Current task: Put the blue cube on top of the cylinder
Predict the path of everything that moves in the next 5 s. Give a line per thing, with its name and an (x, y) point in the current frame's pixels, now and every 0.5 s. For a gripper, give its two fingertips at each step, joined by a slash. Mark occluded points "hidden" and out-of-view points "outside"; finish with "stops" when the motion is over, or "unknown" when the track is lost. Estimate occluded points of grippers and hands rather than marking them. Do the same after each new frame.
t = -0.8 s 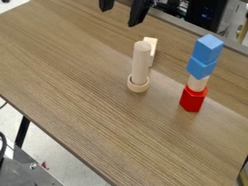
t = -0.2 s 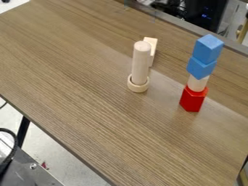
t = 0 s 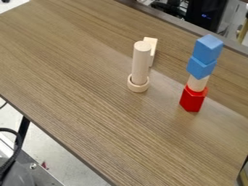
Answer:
blue cube: (208, 49) (208, 49) (208, 49) (208, 49) (208, 49) (207, 49) (185, 41) (158, 32) (136, 26) (138, 31) (140, 36)
black robot gripper: outside outside (200, 17)/(228, 37) (205, 25)/(233, 45) (198, 31)/(226, 51) (193, 43)/(214, 61) (171, 38)/(191, 53) (146, 30)/(166, 43) (123, 25)/(144, 36) (125, 30)/(145, 41) (127, 35)/(146, 46)

